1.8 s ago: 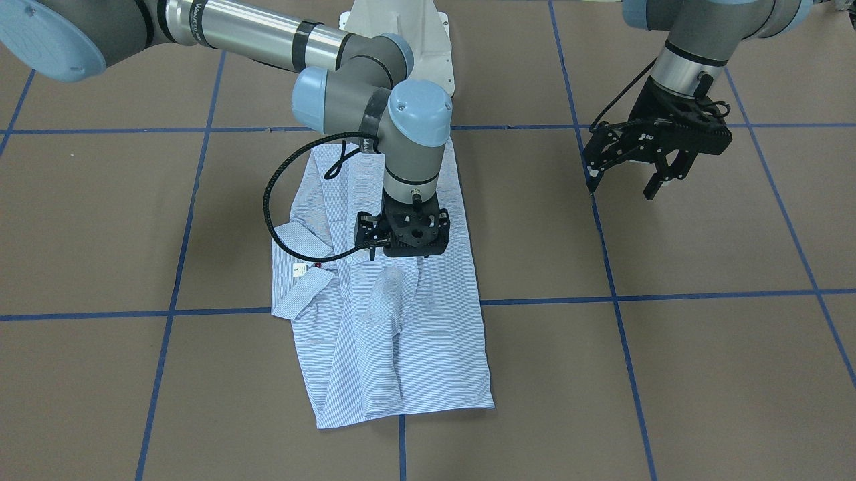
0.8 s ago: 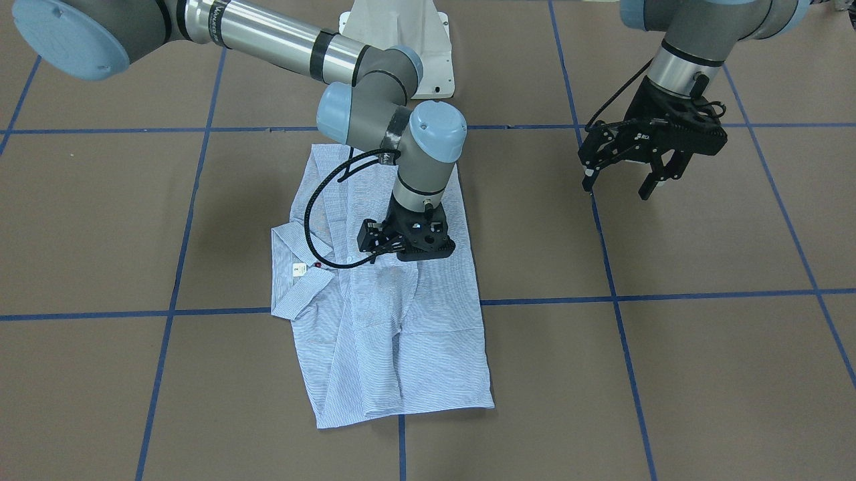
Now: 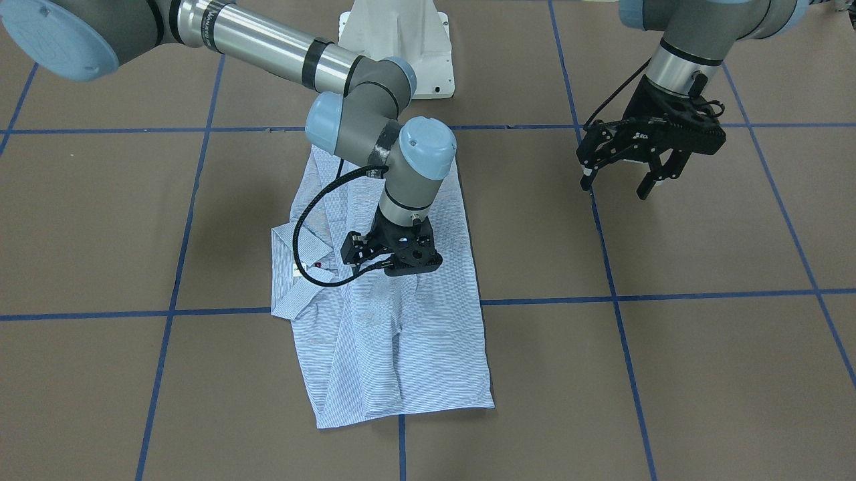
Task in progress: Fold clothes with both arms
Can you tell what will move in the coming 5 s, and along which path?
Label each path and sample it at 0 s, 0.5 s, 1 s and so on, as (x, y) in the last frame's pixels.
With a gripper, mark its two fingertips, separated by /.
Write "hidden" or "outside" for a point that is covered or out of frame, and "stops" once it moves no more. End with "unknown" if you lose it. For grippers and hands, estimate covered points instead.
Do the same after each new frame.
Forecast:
robot's left gripper: (637, 197)/(585, 189) (634, 197)/(583, 188) (629, 197)/(577, 188) (619, 195)/(568, 185) (617, 196)/(566, 186) (615, 201)/(564, 191) (613, 205)/(562, 197) (611, 207)/(561, 198) (610, 207)/(559, 199) (606, 209)/(555, 201) (589, 206)/(540, 198)
robot's right gripper: (400, 267)/(355, 273) (384, 273)/(338, 278) (341, 280)/(293, 286) (282, 276)/(232, 283) (270, 271)/(217, 281) (307, 270)/(254, 282) (337, 286)/(288, 299) (339, 297)/(292, 311) (337, 300)/(290, 313) (320, 306)/(271, 319) (286, 306)/(235, 319)

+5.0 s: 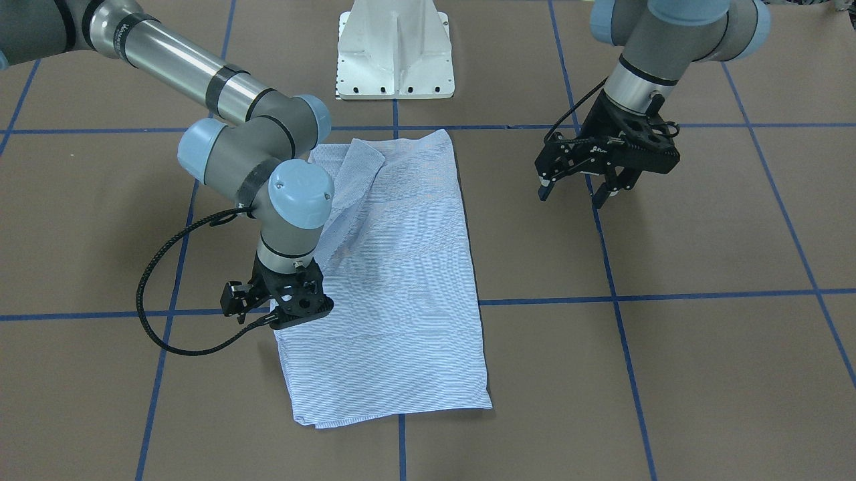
robot's right gripper: (289, 306)/(238, 319) (258, 296)/(206, 310) (278, 262)/(225, 278) (330, 196)/(280, 205) (362, 152)/(317, 160) (395, 142)/(357, 155) (387, 159)/(349, 171) (379, 163)/(340, 173) (381, 161)/(342, 171) (380, 163)/(342, 173) (374, 166)/(335, 175)

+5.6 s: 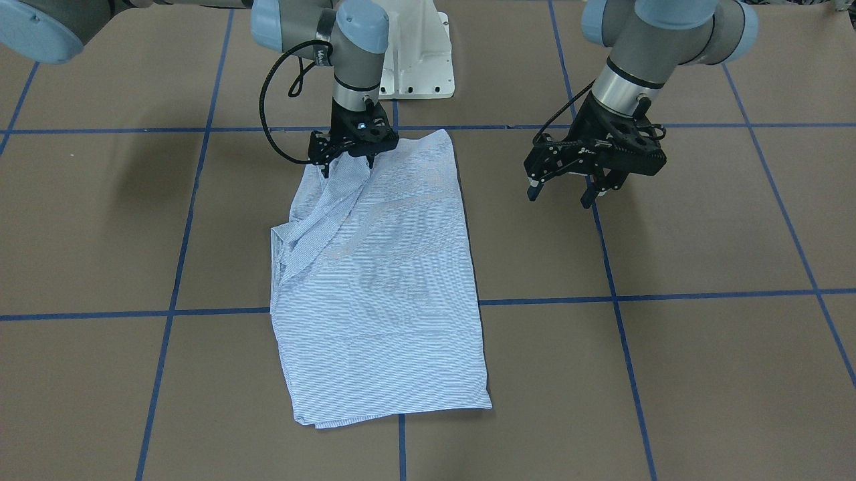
robot's right gripper: (360, 168)/(320, 175) (357, 167)/(317, 174) (363, 164)/(330, 171) (353, 168)/(349, 169) (353, 164)/(352, 164) (333, 151)/(332, 151) (321, 148)/(318, 148) (321, 146)/(286, 150) (310, 145)/(266, 148) (300, 141)/(255, 144) (321, 140)/(275, 145)

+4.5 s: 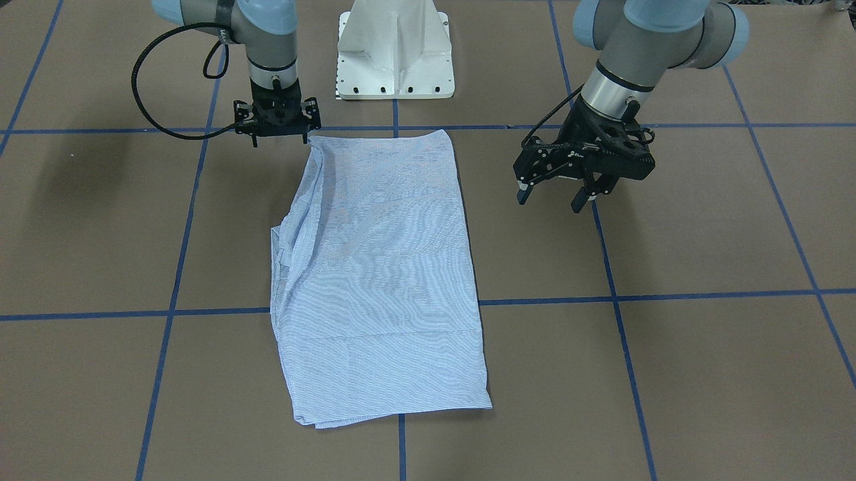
robot's left gripper: (571, 210)/(521, 202) (571, 210)/(521, 202) (570, 211)/(520, 203) (571, 215)/(522, 207) (572, 218)/(523, 211) (568, 217)/(519, 209) (563, 213)/(513, 205) (511, 177)/(466, 172) (462, 141)/(423, 140) (459, 137)/(422, 141) (454, 140)/(422, 145)
robot's right gripper: (300, 140)/(255, 143) (324, 142)/(278, 147) (342, 180)/(295, 184) (330, 199)/(284, 201) (291, 211)/(243, 209) (268, 203)/(219, 201) (284, 178)/(234, 179) (300, 141)/(249, 143) (305, 122)/(254, 125) stops

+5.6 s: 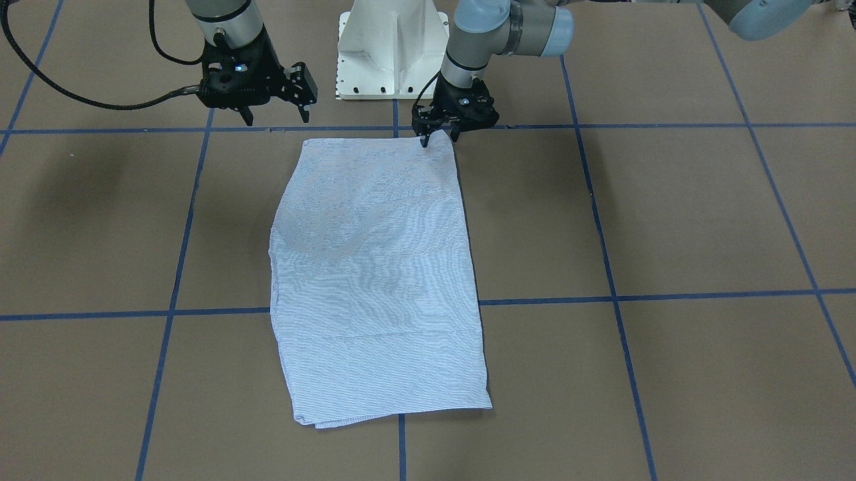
robot's right gripper: (306, 122)/(254, 124) (305, 122)/(254, 125) (305, 122)/(254, 125) (305, 124)/(253, 126) (322, 125)/(274, 119) (334, 134)/(293, 121) (334, 148)/(298, 133) (334, 152)/(299, 135) stops

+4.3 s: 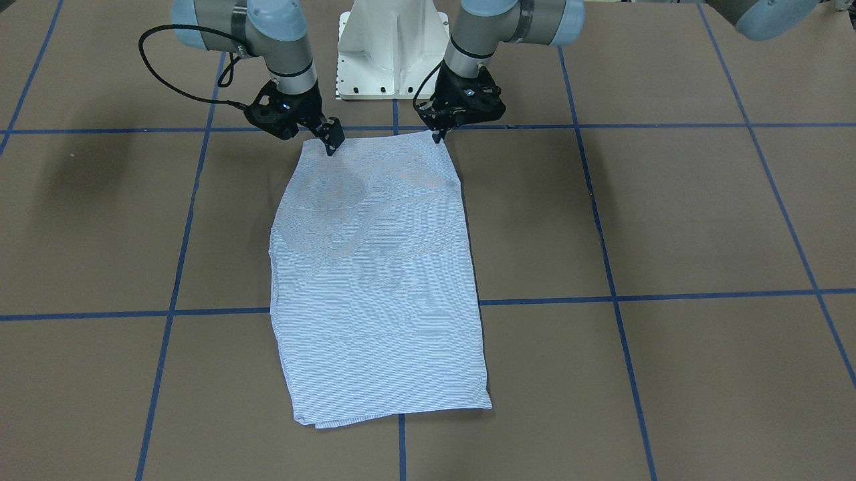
robot's right gripper: (331, 155)/(297, 137) (332, 155)/(298, 138) (334, 155)/(300, 138) (334, 154)/(301, 138) (332, 154)/(305, 141) (330, 154)/(308, 143) stops

